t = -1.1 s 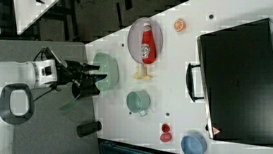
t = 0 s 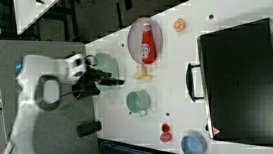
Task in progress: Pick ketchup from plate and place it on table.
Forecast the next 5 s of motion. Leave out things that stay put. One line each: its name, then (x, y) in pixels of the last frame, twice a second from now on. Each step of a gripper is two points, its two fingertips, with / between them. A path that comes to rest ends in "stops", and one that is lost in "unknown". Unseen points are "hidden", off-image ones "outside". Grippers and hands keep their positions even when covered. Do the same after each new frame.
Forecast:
red ketchup bottle: (148, 45) (148, 45) (148, 45) (147, 45) (146, 45) (146, 43) (143, 41) (128, 41) (113, 42) (125, 56) (149, 76)
black robot gripper: (124, 82)/(112, 75) (141, 75)/(132, 71) (149, 68)/(140, 66) (153, 62)/(144, 60) (157, 55)/(148, 54) (156, 52)/(147, 51) (151, 50)/(142, 49) (137, 52)/(126, 51) (123, 54)/(111, 54) (133, 69)/(121, 68) (154, 89)/(144, 87)

